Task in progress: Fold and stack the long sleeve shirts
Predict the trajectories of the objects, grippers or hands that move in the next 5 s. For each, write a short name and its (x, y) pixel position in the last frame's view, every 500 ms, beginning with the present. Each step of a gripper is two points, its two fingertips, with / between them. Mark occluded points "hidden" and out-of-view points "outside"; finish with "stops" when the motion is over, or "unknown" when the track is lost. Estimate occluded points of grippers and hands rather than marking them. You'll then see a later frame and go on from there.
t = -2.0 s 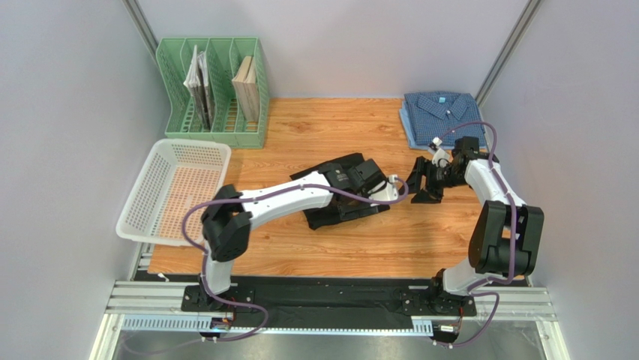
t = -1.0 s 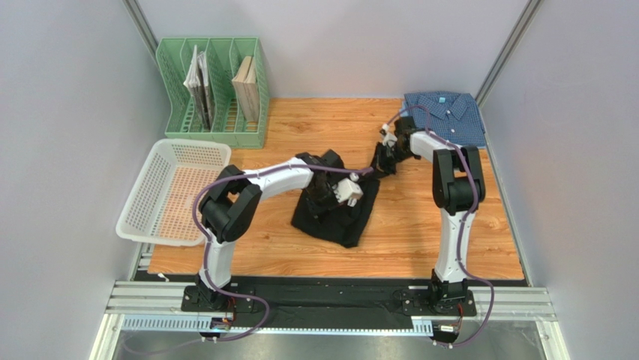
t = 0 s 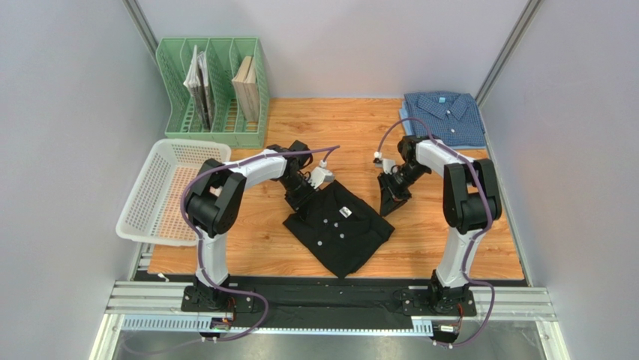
black button-up shirt: (338, 228) (339, 234) (340, 234) (344, 229) (350, 220) (350, 220) (350, 220) (348, 219) (346, 217) (346, 217) (345, 211)
robot's left gripper: (305, 218)/(306, 219) (306, 229)/(308, 233) (307, 179)/(312, 185) (295, 186)/(300, 190) (304, 183)/(308, 186) (310, 199)/(314, 203) (312, 209)/(316, 213) (307, 204)/(313, 209) (301, 199)/(308, 204) (305, 207)/(305, 207) (309, 196)/(309, 196)
robot's right gripper: (381, 215)/(383, 215) (362, 182)/(365, 181) (384, 215)/(393, 212) (388, 206)/(388, 206) (383, 179)/(390, 175) (382, 195)/(390, 191) (381, 204)/(386, 202) (383, 202)/(383, 202) (382, 203)/(382, 203) (382, 203)/(382, 203) (390, 197)/(390, 197)

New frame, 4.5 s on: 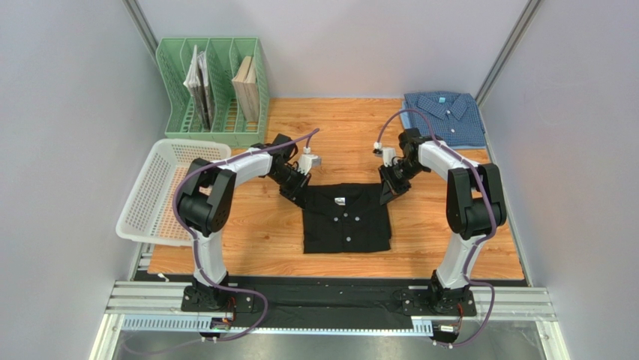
black button-up shirt: (346, 217) (345, 211) (343, 206) (341, 204) (340, 203) (340, 203) (338, 203) stops
robot's left gripper: (305, 208)/(305, 208) (309, 196)/(309, 196) (304, 190)/(304, 190) (300, 186)/(300, 186) (309, 188)/(319, 198) (317, 223)/(325, 219) (323, 181)/(330, 182) (309, 185)/(320, 183) (328, 146)/(337, 170) (371, 220)/(369, 234) (368, 219)/(368, 219)
robot's right gripper: (382, 203)/(382, 203) (389, 197)/(389, 197) (383, 193)/(383, 193) (377, 186)/(378, 186) (360, 189)/(374, 188) (354, 215)/(362, 227) (359, 177)/(362, 180) (355, 175)/(358, 178) (392, 174)/(400, 182) (396, 196)/(404, 209) (382, 197)/(392, 214)

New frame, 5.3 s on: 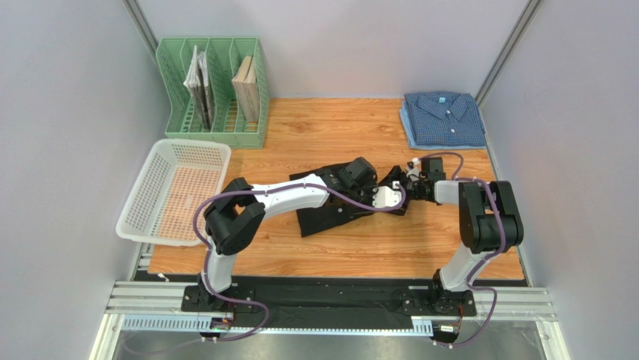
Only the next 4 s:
black button-up shirt: (335, 197) (337, 194) (365, 151) (398, 119) (418, 105) (425, 97) (436, 102) (442, 110) (445, 116)
robot's left gripper: (369, 212)/(369, 212) (367, 208)/(367, 210) (333, 199)/(336, 225) (304, 221)/(310, 244) (303, 221)/(309, 244) (303, 221)/(309, 244) (301, 219)/(308, 243) (299, 219)/(306, 242) (286, 175)/(299, 192)
robot's right gripper: (367, 193)/(377, 208) (355, 192)/(355, 192) (376, 131)/(376, 131) (413, 111)/(413, 111) (425, 93)/(425, 93) (434, 85)/(434, 85) (447, 91)/(447, 91) (458, 99)/(462, 98) (469, 90)/(498, 85)

